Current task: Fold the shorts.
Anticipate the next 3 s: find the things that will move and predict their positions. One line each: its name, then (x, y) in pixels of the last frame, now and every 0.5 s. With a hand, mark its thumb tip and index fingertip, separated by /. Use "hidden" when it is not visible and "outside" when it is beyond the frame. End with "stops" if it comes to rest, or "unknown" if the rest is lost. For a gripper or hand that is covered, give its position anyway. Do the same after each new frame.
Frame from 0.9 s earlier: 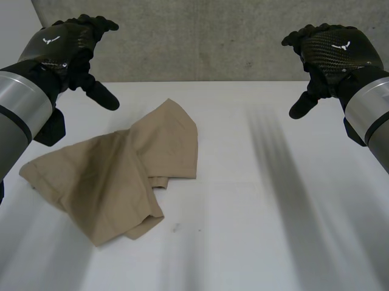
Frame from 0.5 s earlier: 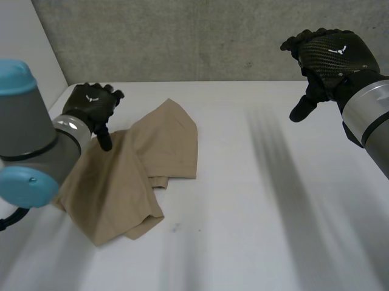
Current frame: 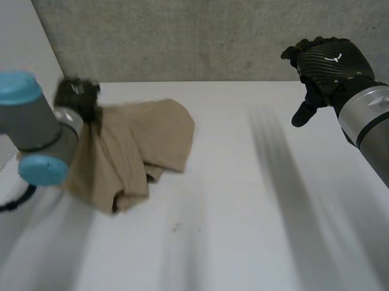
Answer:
khaki shorts: (115, 152) (176, 84) (202, 144) (212, 168) (212, 168) (218, 153) (196, 90)
left robot hand: (97, 119)/(98, 103) (198, 159)/(221, 120) (182, 142)/(209, 74) (138, 176)/(155, 116) (135, 207)/(147, 158) (137, 183)/(146, 160) outside
right robot hand: (295, 123)/(283, 56) (302, 110)/(291, 38) (303, 129)/(283, 61) (263, 162)/(231, 108) (224, 165)/(197, 131) (235, 117)/(222, 98) outside

